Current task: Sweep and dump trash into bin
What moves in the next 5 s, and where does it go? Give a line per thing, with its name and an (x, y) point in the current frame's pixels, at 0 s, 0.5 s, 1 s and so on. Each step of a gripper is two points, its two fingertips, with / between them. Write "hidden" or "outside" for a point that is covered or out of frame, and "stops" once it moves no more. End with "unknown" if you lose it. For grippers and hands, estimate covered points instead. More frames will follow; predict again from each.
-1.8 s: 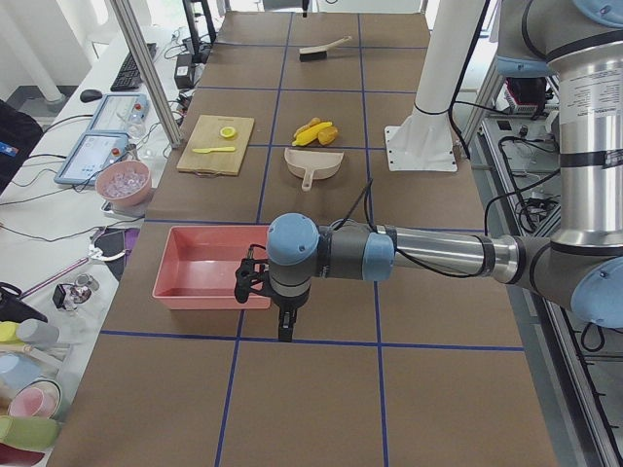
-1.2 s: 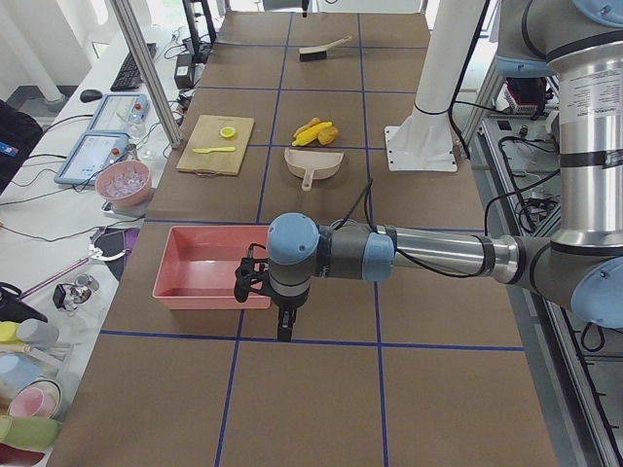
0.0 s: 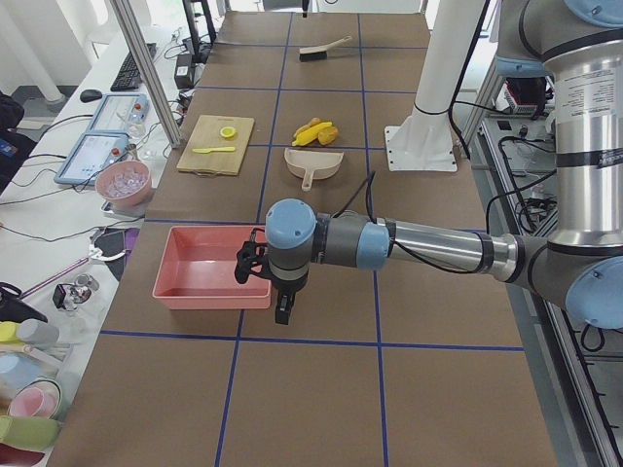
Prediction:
robot's left gripper: (284, 317)/(292, 283) (270, 255)/(286, 229) (262, 209)/(282, 189) (264, 182)/(285, 165) (278, 152)/(301, 138) (296, 127)/(320, 118) (297, 122)/(322, 121) (294, 135)/(319, 136) (291, 146)/(316, 145) (292, 160)/(316, 158) (299, 169)/(322, 167)
robot's right gripper: (307, 15)/(308, 8) (306, 15)/(307, 7) (301, 14)/(304, 8) (302, 18)/(304, 11) (304, 20)/(306, 13) (304, 20)/(307, 13) (303, 22)/(304, 14) (313, 33)/(313, 24) (336, 36)/(332, 26) (342, 36)/(337, 27) (343, 39)/(340, 30)

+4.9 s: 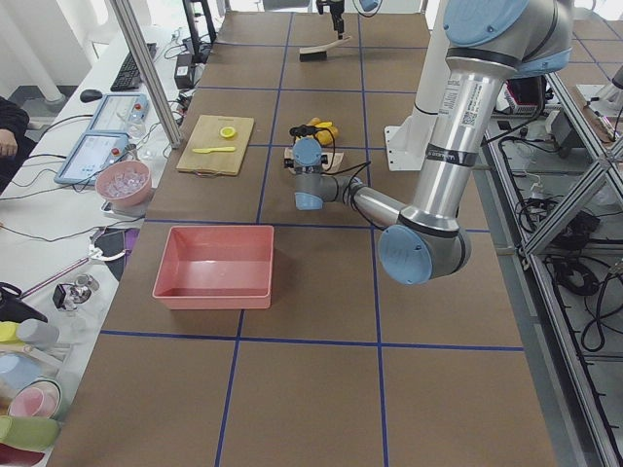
hand brush with black bristles: (320, 51) (320, 51) (320, 51) (319, 51) (318, 51) (316, 51) (319, 68) (323, 88) (327, 99) (331, 110) (334, 119)
robot's right gripper: (343, 38)/(340, 30) (343, 40)/(339, 32) (346, 44)/(343, 37) (347, 45)/(344, 40) (346, 44)/(344, 42) (345, 45)/(343, 43) (347, 66)/(346, 64) (354, 87)/(354, 84) (362, 102)/(361, 99) (366, 111)/(366, 107) (365, 117)/(365, 113)

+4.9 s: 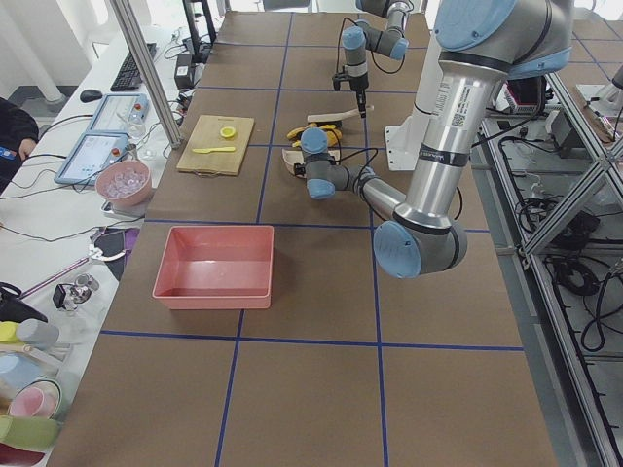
hand brush with black bristles: (334, 119) (332, 123) (331, 126) (328, 118) (333, 113) (348, 111) (354, 112) (354, 117) (348, 121) (339, 123) (330, 126)
robot's right gripper: (365, 116)/(365, 113) (364, 122)/(364, 118) (363, 125)/(363, 122) (357, 118)/(358, 115) (368, 102)/(369, 98) (385, 101)/(385, 97) (389, 101)/(390, 97) (389, 107)/(389, 103) (378, 114)/(378, 110) (367, 117)/(367, 114) (353, 115)/(355, 112)

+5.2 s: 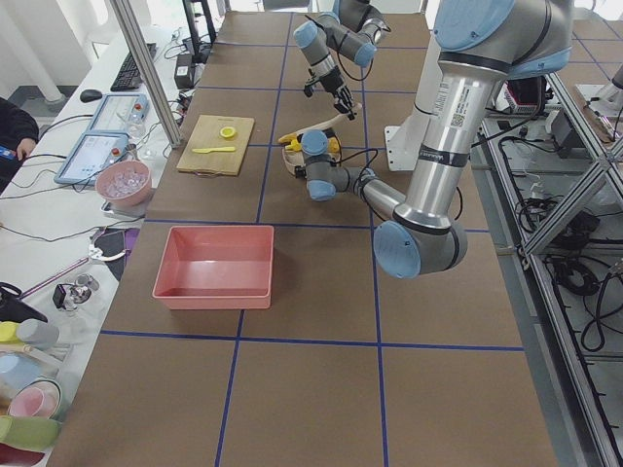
hand brush with black bristles: (326, 127) (335, 127) (343, 126) (351, 125) (339, 120) (326, 114) (313, 109) (301, 111) (300, 123) (306, 135) (307, 132)
yellow corn cob: (306, 146) (305, 145) (304, 145) (303, 144) (301, 143) (299, 143) (298, 142) (298, 142) (295, 145) (295, 154) (295, 154)
tan ginger root: (292, 138) (292, 138) (292, 138) (292, 137) (293, 135) (293, 133) (294, 131) (294, 131) (295, 138) (303, 149) (303, 149)
robot's right gripper: (350, 109)/(352, 106) (355, 97)/(357, 93) (370, 106)/(370, 102) (383, 118)/(382, 114) (379, 130)/(378, 126) (365, 120)/(366, 116) (340, 103)/(341, 99) (331, 105)/(332, 101) (331, 122)/(332, 118) (337, 133)/(338, 129) (341, 134)/(343, 130)

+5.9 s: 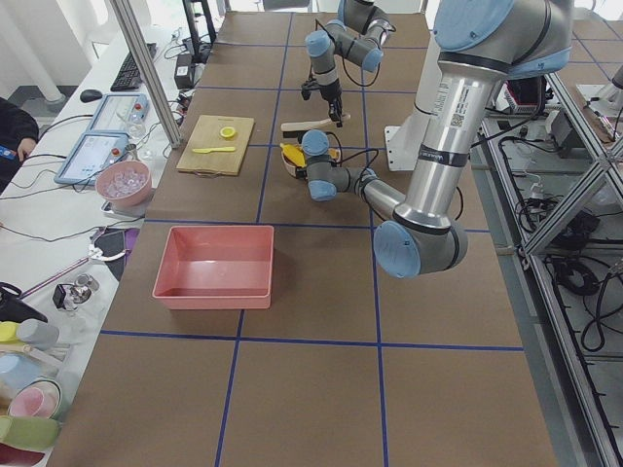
beige dustpan: (311, 164) (311, 164) (311, 164) (311, 164) (311, 164) (311, 164) (311, 164) (310, 164) (309, 162) (301, 153) (290, 145)
hand brush with black bristles: (310, 127) (318, 133) (326, 137) (321, 128) (316, 118) (301, 98) (295, 75) (303, 57) (314, 47) (317, 47) (319, 48)
yellow corn cob: (295, 156) (295, 156) (295, 156) (295, 156) (295, 156) (294, 156) (294, 156) (294, 155) (293, 153) (287, 144) (279, 138)
tan ginger root: (303, 150) (303, 150) (303, 150) (303, 150) (303, 150) (303, 150) (303, 150) (303, 149) (302, 148) (297, 140) (289, 134)
robot's left gripper: (305, 177)/(328, 172) (306, 177)/(328, 172) (306, 177)/(328, 172) (306, 177)/(328, 172) (306, 177)/(328, 172) (309, 176)/(325, 173) (311, 176)/(321, 174) (312, 175)/(320, 174) (312, 175)/(320, 174) (312, 168)/(320, 167) (291, 162)/(299, 161)
robot's right gripper: (340, 125)/(341, 120) (346, 131)/(346, 127) (356, 137)/(355, 132) (360, 137)/(359, 133) (354, 113)/(352, 109) (329, 90)/(329, 86) (322, 71)/(322, 67) (331, 53)/(332, 51) (341, 44)/(341, 42) stops

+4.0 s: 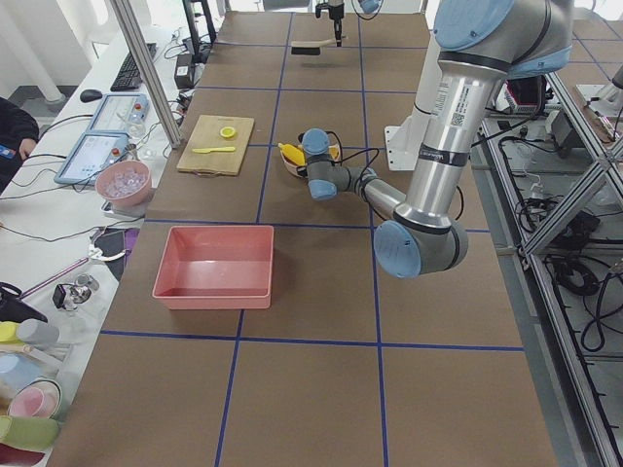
beige dustpan: (310, 162) (301, 153) (292, 145) (272, 145) (252, 146) (231, 145) (215, 150) (219, 176) (222, 200) (224, 192) (222, 178)
yellow corn cob: (293, 154) (287, 145) (281, 138) (261, 144) (242, 151) (221, 153) (208, 158) (220, 191) (232, 221) (234, 231) (226, 243)
brown potato: (329, 152) hidden hidden hidden hidden (244, 132) (226, 134) (223, 163) (221, 193) (214, 223) (202, 240)
tan ginger root: (303, 149) (298, 141) (291, 134) (268, 137) (245, 141) (221, 141) (204, 147) (209, 185) (214, 223) (216, 251) (212, 265)
robot's left gripper: (312, 175)/(320, 174) (312, 169)/(320, 168) (293, 162)/(302, 161) (275, 165)/(282, 161) (262, 162)/(267, 156) (245, 159)/(249, 153) (235, 156)/(238, 148) (243, 185)/(243, 174) (255, 189)/(249, 180) (255, 175)/(247, 170) (254, 173)/(247, 165)
robot's right gripper: (341, 45)/(341, 42) (345, 44)/(345, 42) (346, 45)/(346, 43) (346, 45)/(346, 43) (346, 46)/(346, 43) (346, 46)/(346, 42) (339, 39)/(340, 33) (329, 25)/(328, 18) (309, 8)/outside (309, 5)/outside (312, 2)/outside

